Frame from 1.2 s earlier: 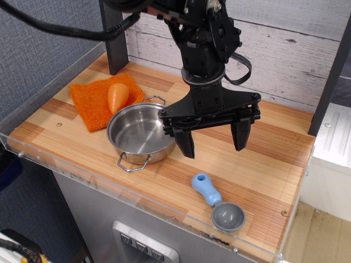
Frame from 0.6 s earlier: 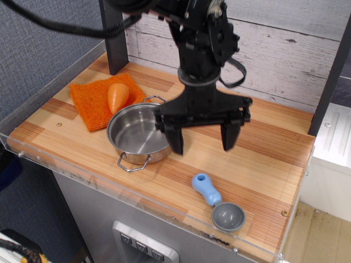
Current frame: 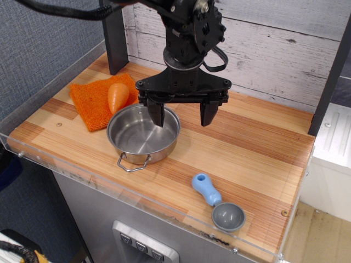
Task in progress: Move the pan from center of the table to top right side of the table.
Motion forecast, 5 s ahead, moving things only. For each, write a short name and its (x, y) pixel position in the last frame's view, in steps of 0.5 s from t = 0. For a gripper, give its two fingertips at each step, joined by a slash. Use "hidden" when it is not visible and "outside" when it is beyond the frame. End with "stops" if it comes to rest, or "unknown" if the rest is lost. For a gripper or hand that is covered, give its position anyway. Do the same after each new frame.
silver metal pan: (143, 133) (143, 133) (139, 136) (129, 141) (135, 135) (160, 118) (208, 110) (234, 116) (240, 128) (237, 133) (235, 136)
black robot gripper: (159, 126)/(206, 125) (154, 131)/(197, 133) (150, 142)/(182, 144) (157, 148)/(171, 149) (165, 138)/(176, 139) (189, 114)/(199, 114) (238, 107)/(248, 107) (264, 118)/(274, 119) (269, 136)/(280, 139) (257, 146)/(282, 150) (248, 141)/(287, 146)

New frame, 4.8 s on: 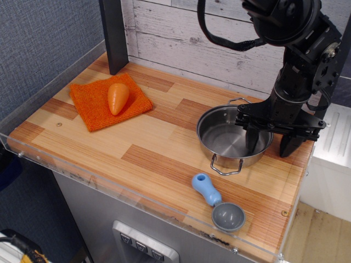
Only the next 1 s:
black robot gripper: (251, 152)/(284, 157) (245, 125)/(291, 130) (245, 106)/(297, 109)

